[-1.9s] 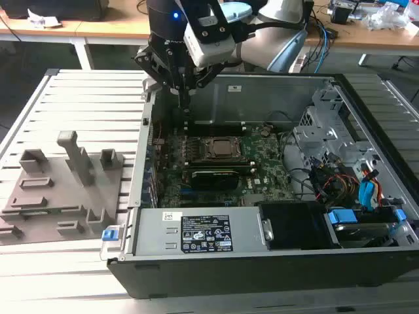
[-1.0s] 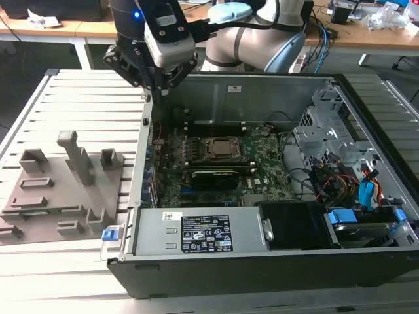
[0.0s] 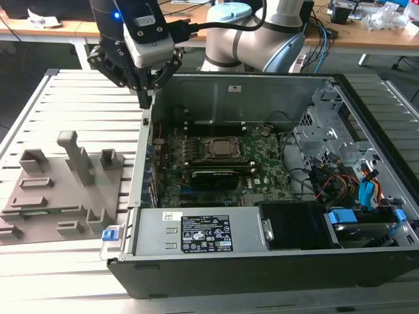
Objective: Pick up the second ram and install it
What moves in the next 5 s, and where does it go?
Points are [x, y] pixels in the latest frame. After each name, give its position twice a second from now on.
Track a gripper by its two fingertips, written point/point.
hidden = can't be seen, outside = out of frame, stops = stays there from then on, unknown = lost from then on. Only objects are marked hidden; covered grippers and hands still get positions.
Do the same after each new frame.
gripper: [145, 114]/[145, 114] [139, 114]/[139, 114] [136, 114]/[135, 114] [130, 115]/[129, 115] [127, 115]/[126, 115] [124, 115]/[123, 115] [118, 115]/[117, 115] [112, 115]/[112, 115] [108, 115]/[108, 115] [99, 116]/[99, 116] [93, 116]/[93, 116]

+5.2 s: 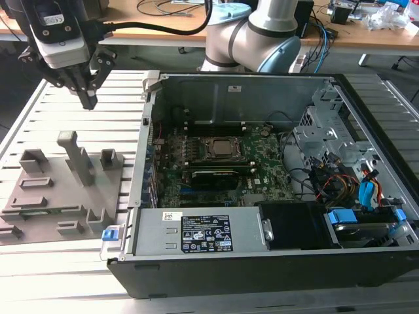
gripper: [92, 116]/[91, 116] [89, 116]/[88, 116] [84, 116]/[84, 116] [74, 116]/[74, 116] [57, 117]/[57, 117] [46, 120]/[46, 120] [32, 135]/[32, 135] [29, 140]/[28, 140] stops

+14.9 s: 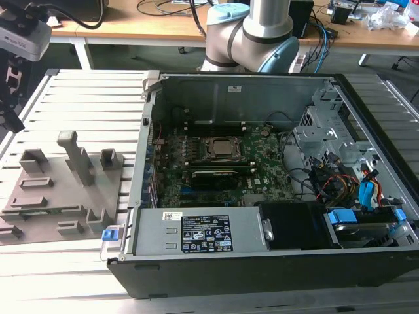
gripper: [22, 140]/[21, 141] [22, 140]/[21, 141] [21, 141]/[21, 141] [21, 141]/[21, 141] [20, 141]/[20, 142] [19, 142]/[19, 142] [18, 142]/[18, 143] [20, 139]/[17, 146] [21, 138]/[17, 148] stops

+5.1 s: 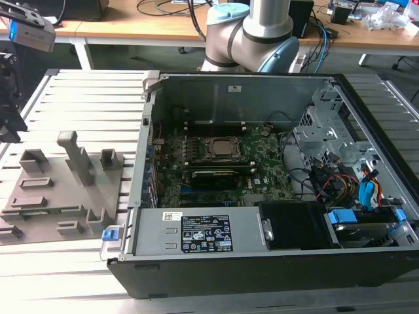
gripper: [24, 141]/[19, 151] [26, 143]/[21, 153] [28, 146]/[23, 157] [29, 147]/[24, 158] [30, 149]/[25, 159] [31, 150]/[26, 161] [31, 151]/[27, 161] [33, 153]/[28, 163] [34, 154]/[29, 165] [35, 156]/[30, 166] [36, 157]/[31, 167]

